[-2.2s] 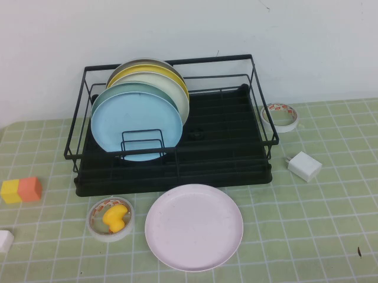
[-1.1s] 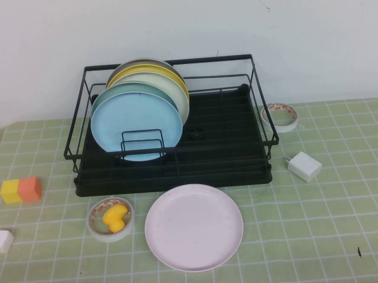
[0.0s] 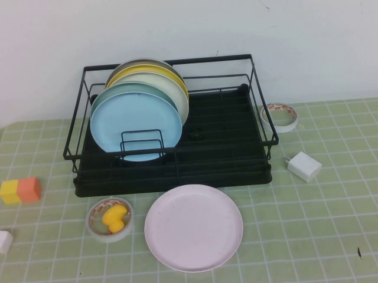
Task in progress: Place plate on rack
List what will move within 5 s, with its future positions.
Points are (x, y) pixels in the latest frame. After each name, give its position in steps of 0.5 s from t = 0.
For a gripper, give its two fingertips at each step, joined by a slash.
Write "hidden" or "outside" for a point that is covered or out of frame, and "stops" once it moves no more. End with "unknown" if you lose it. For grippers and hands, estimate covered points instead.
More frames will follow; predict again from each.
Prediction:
pink plate: (194, 228) (194, 228) (194, 228) (194, 228) (193, 228) (185, 229) (149, 232) (113, 236) (88, 228) (86, 182) (94, 114)
robot's left gripper: outside outside (30, 265)/(30, 265) (36, 271)/(36, 271) (37, 270)/(37, 270) (41, 273)/(41, 273) (57, 279)/(81, 275) (60, 268)/(72, 265) (59, 258)/(67, 260) (23, 190)/(32, 195) (54, 103)/(60, 111)
robot's right gripper: outside outside (315, 238)/(315, 238) (241, 219)/(244, 219) (235, 222)/(246, 219) (232, 224)/(236, 224) (207, 202)/(208, 202) (147, 194)/(148, 193) (136, 199)/(143, 178) (191, 177)/(191, 165) (299, 222)/(299, 222)

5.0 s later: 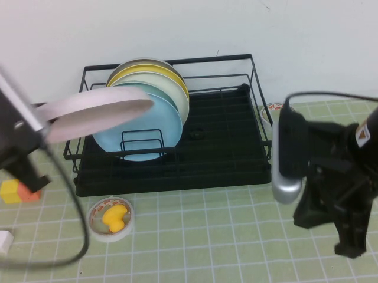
pink plate: (94, 114) (125, 128) (144, 134) (145, 128) (146, 129) (145, 136) stops
robot's left gripper: (54, 103)/(60, 111) (108, 109)/(111, 116) (125, 109)/(127, 116) (122, 102)/(125, 109) (120, 101)/(130, 123) (57, 41)/(63, 45) outside (69, 183)/(69, 183) (79, 206)/(79, 206) (65, 203)/(65, 203) outside
robot's right gripper: (299, 222)/(299, 222) (307, 235)/(307, 235) (305, 234)/(305, 233) (301, 226)/(301, 225) (301, 225)/(301, 224) outside outside outside outside stops

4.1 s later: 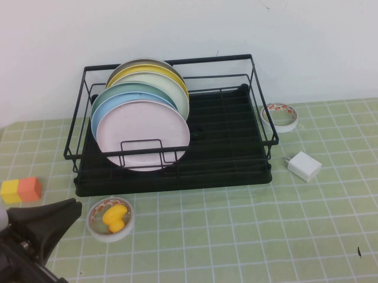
robot's left gripper: (80, 206)/(80, 206) (37, 192)/(38, 192) outside outside outside outside outside outside stops

